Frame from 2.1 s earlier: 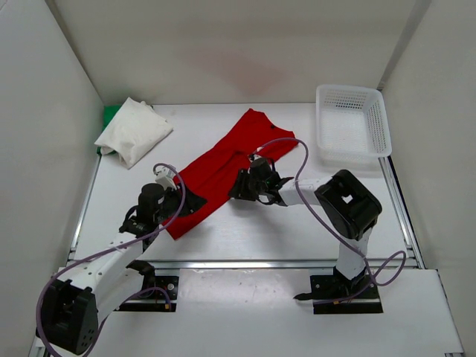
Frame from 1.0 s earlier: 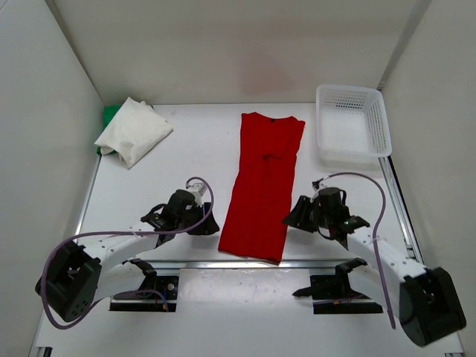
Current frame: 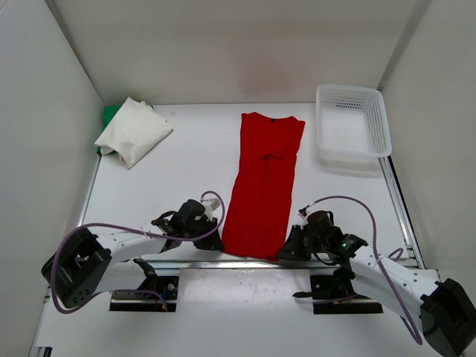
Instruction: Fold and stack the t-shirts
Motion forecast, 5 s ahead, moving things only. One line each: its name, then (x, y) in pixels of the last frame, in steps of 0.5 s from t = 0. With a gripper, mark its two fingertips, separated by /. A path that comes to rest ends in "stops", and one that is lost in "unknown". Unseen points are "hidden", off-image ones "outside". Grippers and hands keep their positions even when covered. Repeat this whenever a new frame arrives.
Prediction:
red t-shirt: (263, 187) (263, 178) (265, 169) (266, 165) (266, 163) (264, 165) (252, 176) (247, 180) (246, 183) (242, 188) (242, 173)
robot's left gripper: (223, 248)/(224, 248) (220, 237)/(220, 237) (240, 171)/(240, 171) (240, 164)/(240, 164) (234, 164)/(238, 162) (236, 200)/(238, 199) (226, 222)/(229, 221) (211, 227)/(220, 224) (222, 227)/(222, 227) (212, 237)/(212, 237) (217, 157)/(217, 157)
robot's right gripper: (276, 256)/(278, 257) (277, 238)/(279, 238) (290, 187)/(292, 187) (292, 172)/(293, 173) (287, 160)/(294, 163) (268, 197)/(269, 197) (272, 215)/(275, 216) (278, 226)/(286, 229) (277, 227)/(278, 228) (276, 239)/(278, 239) (272, 149)/(273, 150)

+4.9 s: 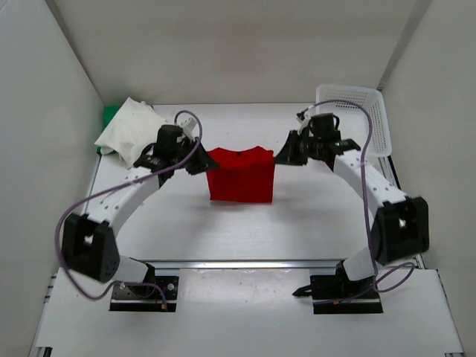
red t-shirt: (241, 175) (240, 171) (238, 169) (237, 168) (235, 167) (229, 165) (225, 166) (227, 164) (229, 136) (169, 114) (126, 126)
robot's left gripper: (218, 166)/(218, 166) (199, 157)/(205, 152) (232, 164)/(236, 162) (218, 200)/(221, 197) (223, 154)/(226, 151) (201, 162)/(205, 156) (181, 159)/(193, 147) (197, 177)/(206, 170) (221, 134)/(221, 134) (133, 94)/(135, 93) (111, 155)/(117, 137)
robot's right gripper: (274, 162)/(275, 162) (263, 139)/(268, 141) (253, 161)/(254, 162) (260, 190)/(261, 191) (247, 136)/(248, 136) (248, 139)/(249, 140) (245, 123)/(253, 125) (257, 83)/(268, 84) (260, 118)/(270, 119) (265, 120)/(274, 121) (259, 145)/(269, 147)

